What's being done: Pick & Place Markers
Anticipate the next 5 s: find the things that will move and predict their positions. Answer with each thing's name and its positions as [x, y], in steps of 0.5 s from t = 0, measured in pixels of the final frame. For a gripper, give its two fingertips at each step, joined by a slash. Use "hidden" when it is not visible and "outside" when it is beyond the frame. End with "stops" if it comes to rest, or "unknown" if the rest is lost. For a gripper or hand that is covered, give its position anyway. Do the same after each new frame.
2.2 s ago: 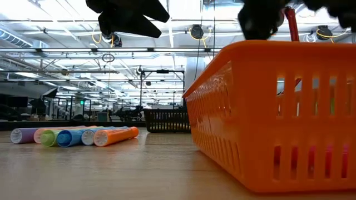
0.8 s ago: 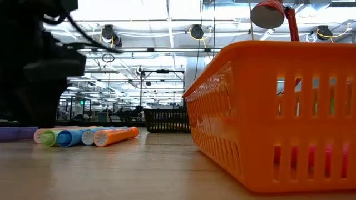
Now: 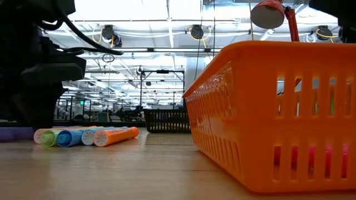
purple marker: [34, 133] [46, 114] hidden hidden hidden hidden hidden hidden hidden hidden hidden
orange marker: [66, 134] [66, 134] [66, 134] [66, 134] [66, 134] [66, 134] [66, 134] [67, 134] [71, 134] [83, 110] [99, 75]
yellow-green marker: [71, 136] [71, 136] [71, 136] [71, 136] [71, 136] [71, 136] [71, 136] [79, 136] [89, 136] [99, 136] [114, 137]
blue marker: [85, 136] [85, 136] [85, 136] [85, 136] [85, 136] [85, 136] [85, 136] [91, 136] [119, 137] [156, 138] [178, 138]
light blue marker: [105, 135] [105, 135] [105, 135] [105, 135] [105, 135] [105, 135] [105, 135] [110, 135] [138, 136] [176, 137] [193, 137]
orange marker: [116, 136] [116, 136] [116, 136] [116, 136] [116, 136] [116, 136] [116, 136] [122, 136] [153, 137] [180, 138] hidden
robot's left gripper: [32, 141]/[41, 144] [50, 121]/[53, 121] outside outside [252, 71]/[271, 56] [245, 49]/[278, 13] [74, 71]/[88, 71] [51, 118]/[64, 126] [58, 144]/[69, 150] [70, 137]/[73, 139] outside
robot's right gripper: outside/[310, 5] outside/[309, 13] stops

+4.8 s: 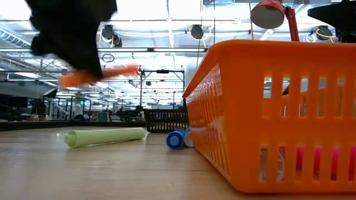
yellow-green marker: [105, 137] [128, 138] [131, 139] [135, 139] [138, 140] [141, 140] [145, 140] [152, 140] [142, 139] [128, 137] [110, 130]
robot's left gripper: [101, 83]/[104, 81] outside [223, 34]/[231, 22] [223, 55]/[247, 24] [123, 83]/[136, 73] [129, 119]/[139, 115] [123, 139]/[135, 136] [135, 133]/[147, 123] [143, 148]/[158, 144] [104, 157]/[116, 159] [106, 134]/[109, 134]
robot's right gripper: outside/[309, 14] outside/[309, 14] outside/[309, 14] outside/[309, 14] outside/[309, 15] outside/[309, 15] outside/[309, 15] outside/[309, 15] outside/[309, 15] outside/[309, 15] [327, 0]/[309, 19]

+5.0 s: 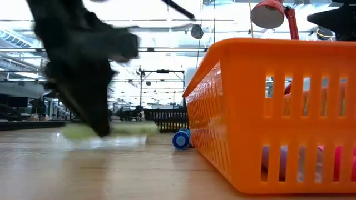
purple marker: [275, 159] [275, 159] [274, 159] [259, 159] stops
yellow-green marker: [110, 130] hidden [236, 58] [300, 114] stops
blue marker: [181, 139] [181, 139] [181, 139] [167, 138] [167, 138] [167, 138] [159, 137] [145, 136] [116, 132] hidden hidden
robot's left gripper: [106, 134]/[109, 134] outside [230, 76]/[240, 66] [212, 86]/[248, 46] [144, 89]/[161, 85] [149, 123]/[164, 119] [163, 125]/[179, 119] [141, 151]/[155, 150] [117, 156]/[121, 158] [167, 31]/[171, 22] [248, 5]/outside

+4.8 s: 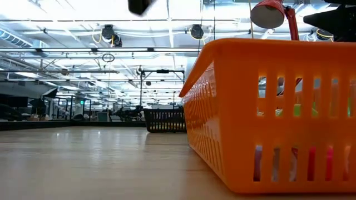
purple marker: [259, 159] [259, 159] [276, 159] [279, 159] [279, 159] [279, 159] [279, 159] [279, 159] [279, 159] [275, 159] [288, 159]
yellow-green marker: [300, 114] [300, 114] [313, 114] [313, 114] [313, 114] [313, 114] [313, 114] [313, 114] [313, 114] [309, 114] [314, 117]
blue marker: hidden [253, 34] [273, 100] [260, 107] [260, 107] [260, 107] [260, 107] [260, 107] [260, 107] [253, 108] [251, 108]
light blue marker: hidden hidden hidden hidden hidden [172, 134] [162, 130] [145, 120] hidden [242, 47] [258, 121]
robot's left gripper: outside [244, 40]/[256, 20] [233, 46]/outside [174, 112]/[194, 102] [181, 130]/[202, 120] [148, 151]/[168, 148] [118, 152]/[130, 155] [126, 144]/[128, 145] outside [226, 71]/[234, 55] [212, 61]/outside
robot's right gripper: [320, 1]/[305, 20] [320, 1]/[305, 20] [320, 1]/[305, 20] [320, 2]/[305, 21] [320, 2]/[305, 21] [317, 4]/[303, 22] [317, 4]/[303, 22] [317, 8]/[303, 26] [317, 8]/[303, 26] [312, 11]/[300, 28] [312, 11]/[300, 28]

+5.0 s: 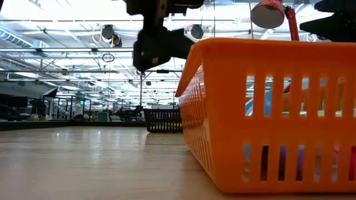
purple marker: [289, 159] [289, 159] [289, 159] [289, 159] [290, 159] [292, 159] [293, 159] [293, 159] [285, 160] [280, 160] [280, 160]
yellow-green marker: [314, 117] [314, 117] [314, 117] [314, 117] [317, 117] [321, 117] [322, 117] [322, 117] [319, 117] stops
blue marker: [251, 108] [251, 108] [251, 108] [251, 108] [255, 108] [260, 108] [261, 108] [261, 108] [256, 108] [251, 108] [251, 108]
light blue marker: [259, 127] [259, 127] [259, 127] [259, 127] [262, 127] [267, 127] [268, 127] [268, 127] [261, 127] [255, 127] [255, 128]
orange marker: hidden hidden [182, 134] [183, 136] [185, 135] [188, 134] [175, 101] hidden hidden [227, 98] [228, 100]
orange plastic basket: [265, 113] [265, 113] [265, 113] [265, 113] [268, 113] [273, 113] [274, 113] [274, 113] [269, 113] [266, 113] [266, 113]
robot's left gripper: [210, 60]/outside [212, 115]/[232, 96] [184, 142]/[206, 124] [168, 109]/[176, 110] [177, 150]/[182, 162] [177, 153]/[178, 155] [175, 60]/[178, 58] [235, 67]/[242, 58] [237, 60]/[267, 3] outside outside
robot's right gripper: [313, 11]/[300, 28] [313, 12]/[300, 29] [313, 13]/[301, 30] [313, 13]/[301, 30] [313, 13]/[301, 30] [313, 13]/[301, 30] [311, 14]/[300, 30] [311, 13]/[300, 30] [311, 13]/[300, 30] [311, 12]/[300, 29] outside/[303, 15]

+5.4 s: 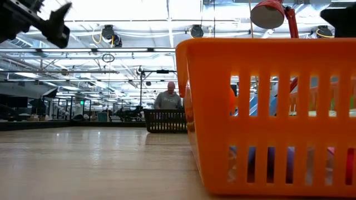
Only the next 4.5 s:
robot's left gripper: [69, 2]/outside outside [56, 2]/outside outside [71, 25]/[33, 0] [77, 37]/[45, 16] stops
robot's right gripper: outside/[321, 14] [323, 6]/[296, 27] [291, 35]/[277, 48] [314, 37]/[292, 50] [311, 30]/[289, 43] [310, 19]/[288, 31] [310, 50]/[287, 58] [307, 40]/[285, 49] stops

